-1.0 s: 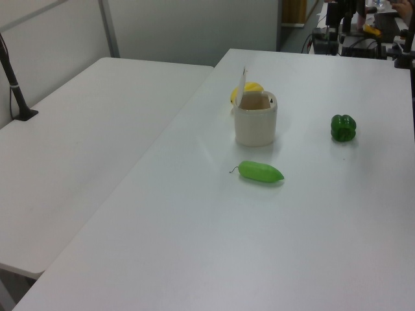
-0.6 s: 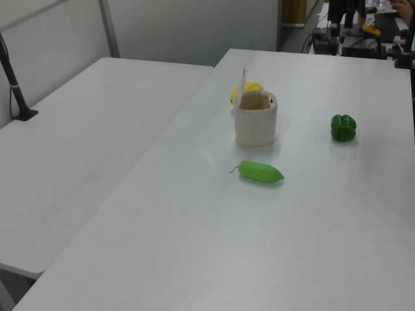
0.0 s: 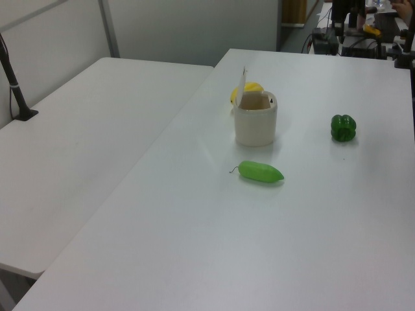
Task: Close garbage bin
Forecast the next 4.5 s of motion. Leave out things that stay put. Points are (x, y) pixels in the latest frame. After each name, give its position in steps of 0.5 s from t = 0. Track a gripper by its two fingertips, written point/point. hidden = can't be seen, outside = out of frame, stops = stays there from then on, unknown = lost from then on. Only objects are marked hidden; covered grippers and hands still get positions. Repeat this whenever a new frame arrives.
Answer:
white garbage bin lid: (241, 88) (241, 88) (241, 88) (241, 88) (241, 88) (241, 88) (246, 90) (252, 95) (254, 100) (254, 101)
gripper: (353, 27)/(340, 36) (349, 31)/(336, 38) (340, 38)/(328, 44) (310, 48)/(309, 48) (263, 49)/(263, 49) (238, 61)/(238, 61) (245, 77)/(245, 77) (264, 83)/(264, 83) (266, 100)/(266, 100) (265, 99)/(265, 99)

